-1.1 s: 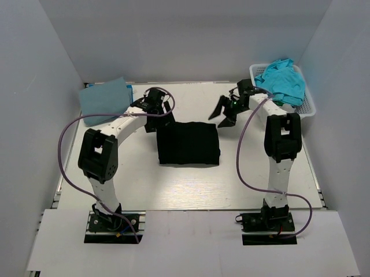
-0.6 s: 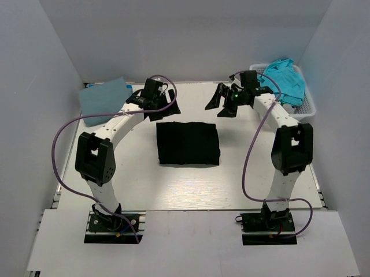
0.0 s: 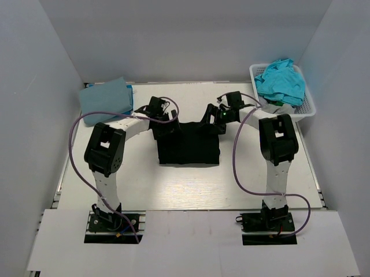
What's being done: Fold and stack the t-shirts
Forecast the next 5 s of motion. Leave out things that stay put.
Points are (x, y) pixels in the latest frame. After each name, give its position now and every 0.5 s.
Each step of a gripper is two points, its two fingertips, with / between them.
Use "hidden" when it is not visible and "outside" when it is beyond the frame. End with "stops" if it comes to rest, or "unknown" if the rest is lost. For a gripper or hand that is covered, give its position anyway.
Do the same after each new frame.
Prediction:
folded black t-shirt: (188, 143) (188, 143) (188, 143) (188, 143) (190, 143) (185, 137) (157, 109) (134, 90) (117, 75) (107, 84) (106, 95)
robot's left gripper: (167, 138)/(182, 133) (163, 123)/(179, 118) (154, 139)/(172, 135) (156, 146)/(173, 143) (174, 145)/(176, 145) (170, 130)/(170, 130) (152, 93)/(152, 93) (128, 74)/(129, 74) (108, 61)/(108, 61) (92, 72)/(93, 71) (78, 77)/(96, 74)
robot's right gripper: (198, 127)/(208, 133) (196, 118)/(208, 122) (204, 125)/(215, 127) (210, 136)/(221, 136) (212, 140)/(224, 140) (224, 140)/(240, 141) (236, 142)/(253, 146) (235, 138)/(253, 142) (233, 135)/(250, 140) (228, 134)/(244, 139) (225, 133)/(241, 139)

